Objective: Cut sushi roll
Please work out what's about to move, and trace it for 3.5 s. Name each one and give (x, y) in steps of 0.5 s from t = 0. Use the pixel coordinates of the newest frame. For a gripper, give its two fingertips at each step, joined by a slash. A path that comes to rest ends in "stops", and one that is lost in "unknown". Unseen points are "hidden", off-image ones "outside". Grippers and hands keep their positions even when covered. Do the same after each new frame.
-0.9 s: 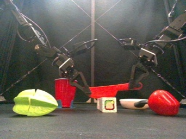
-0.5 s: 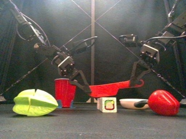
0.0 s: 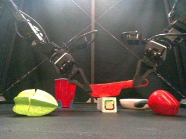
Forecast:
red plastic knife: (115, 88) (116, 88) (116, 89) (116, 89) (116, 89) (116, 94) (116, 101) (117, 102)
robot's left gripper: (95, 81)/(95, 80) (95, 80)/(95, 80) (95, 80)/(95, 80) (95, 81)/(95, 81) (95, 83)/(95, 83) (94, 89)/(94, 89) (94, 95)/(94, 95) (93, 97)/(93, 97)
robot's right gripper: (129, 78)/(129, 78) (130, 79)/(130, 79) (130, 79)/(130, 79) (130, 79)/(130, 79) (130, 79)/(130, 79) (131, 84)/(131, 84) (133, 94)/(133, 94) (134, 95)/(134, 95)

